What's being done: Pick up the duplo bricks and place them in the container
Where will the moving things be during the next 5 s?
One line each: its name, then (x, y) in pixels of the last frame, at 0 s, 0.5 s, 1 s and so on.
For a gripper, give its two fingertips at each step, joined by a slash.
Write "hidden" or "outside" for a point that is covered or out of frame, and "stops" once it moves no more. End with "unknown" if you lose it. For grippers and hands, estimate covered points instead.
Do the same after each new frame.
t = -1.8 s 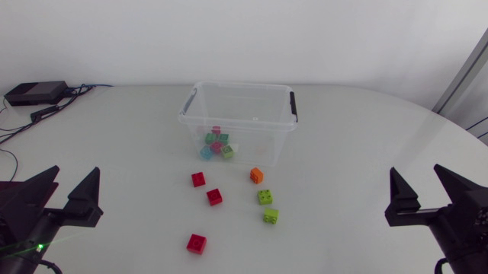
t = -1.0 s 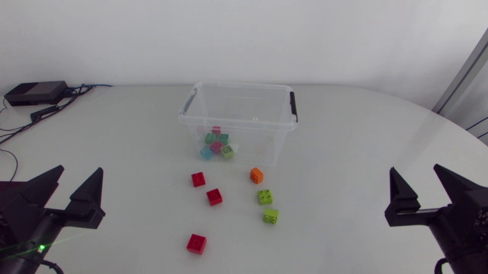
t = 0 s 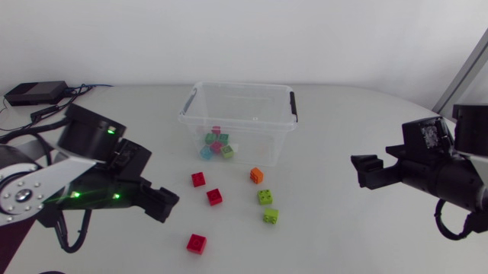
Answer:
red duplo brick: (197, 244) (197, 244) (197, 244) (196, 243) hidden (201, 112) (209, 117) (222, 126) (235, 135) stops
lime green duplo brick: (271, 216) (271, 216) (271, 216) (271, 216) (271, 216) (271, 216) (274, 198) (281, 167) (287, 136) (278, 96) (262, 134)
robot's left gripper: (150, 187)/(179, 204) (168, 229)/(200, 243) (184, 240)/(208, 249) (189, 249)/(207, 256) (188, 209)/(201, 212) (196, 135)/(209, 136) (193, 97)/(206, 96) (201, 107)/(213, 107) (193, 107)/(222, 112) (167, 140)/(194, 161) (181, 169)/(194, 195)
robot's right gripper: (347, 162)/(384, 153) (324, 175)/(358, 174) (317, 174)/(350, 172) (313, 174)/(346, 171) (284, 229)/(306, 204) (270, 236)/(282, 208) (270, 229)/(274, 213) (276, 216)/(278, 208) (285, 164)/(289, 157) (273, 102)/(280, 98) (261, 98)/(277, 92)

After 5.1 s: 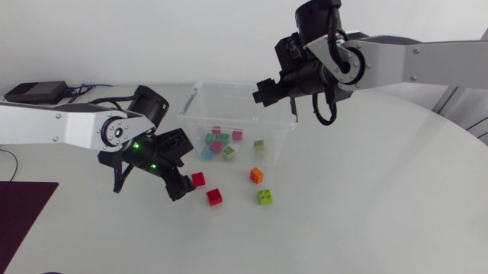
red duplo brick: (198, 180) (198, 180) (197, 178) (191, 160) (190, 115) (196, 96) (210, 117) (224, 137) (226, 142) stops
lime green duplo brick: (259, 145) (249, 150) (249, 150) (249, 150) hidden hidden hidden (249, 150) (249, 150) (243, 145) (239, 142)
lime green duplo brick: (265, 197) (265, 197) (265, 197) hidden hidden (269, 185) (279, 155) (289, 124) (276, 108) (270, 134) (270, 157)
robot's left gripper: (183, 168)/(195, 194) (191, 168)/(199, 191) (199, 178)/(202, 186) (186, 161)/(191, 171) (181, 98)/(191, 105) (195, 94)/(205, 98) (193, 93)/(220, 102) (183, 148)/(206, 170) (202, 182)/(218, 209) (212, 182)/(220, 210) (213, 195)/(216, 206)
robot's right gripper: (260, 97)/(282, 89) (272, 101)/(311, 93) (260, 168)/(297, 159) (265, 200)/(297, 193) (254, 202)/(281, 196) (257, 197)/(271, 194) (266, 194)/(277, 192) (282, 133)/(295, 132) (269, 101)/(281, 100) (254, 97)/(284, 94) (269, 142)/(307, 128)

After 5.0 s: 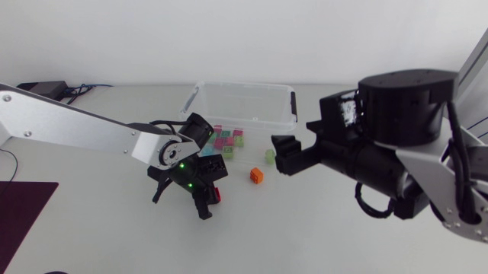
red duplo brick: (213, 196) (207, 165) (222, 104) hidden (225, 126) stops
robot's left gripper: (213, 195)/(216, 206) (208, 167)/(212, 178) (220, 107)/(229, 115) (228, 94)/(236, 99) (218, 88)/(242, 100) (185, 69)/(218, 83) (149, 74)/(186, 89) (119, 94)/(159, 110) (107, 110)/(148, 126) (104, 113)/(146, 129) (91, 116)/(135, 132)
robot's right gripper: (269, 142)/(307, 128) (254, 196)/(283, 177) (244, 195)/(269, 179) (244, 187)/(267, 172) (249, 182)/(266, 173) (254, 183)/(263, 178) (254, 177)/(264, 170) (245, 183)/(271, 170) (248, 179)/(270, 171) (255, 179)/(262, 176) (260, 164)/(268, 161)

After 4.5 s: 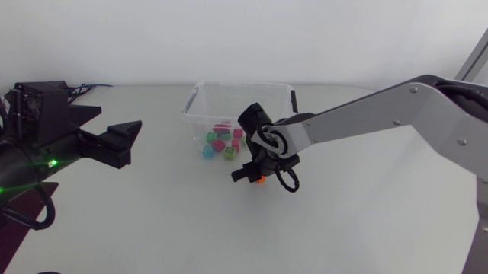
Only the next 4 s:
orange duplo brick: (260, 176) hidden hidden hidden hidden (265, 150) stops
robot's left gripper: (104, 113)/(146, 129) (91, 116)/(135, 132) (33, 142)/(85, 150) (15, 150)/(70, 153) (27, 155)/(80, 157) (38, 164)/(88, 166) (36, 166)/(87, 167) (39, 166)/(89, 168) (54, 168)/(99, 170)
robot's right gripper: (255, 179)/(262, 176) (260, 164)/(268, 161) (263, 116)/(272, 114) (247, 92)/(256, 90) (247, 93)/(254, 91) (250, 65)/(283, 56) (366, 41)/(423, 29) (428, 84)/outside (398, 146)/(448, 142)

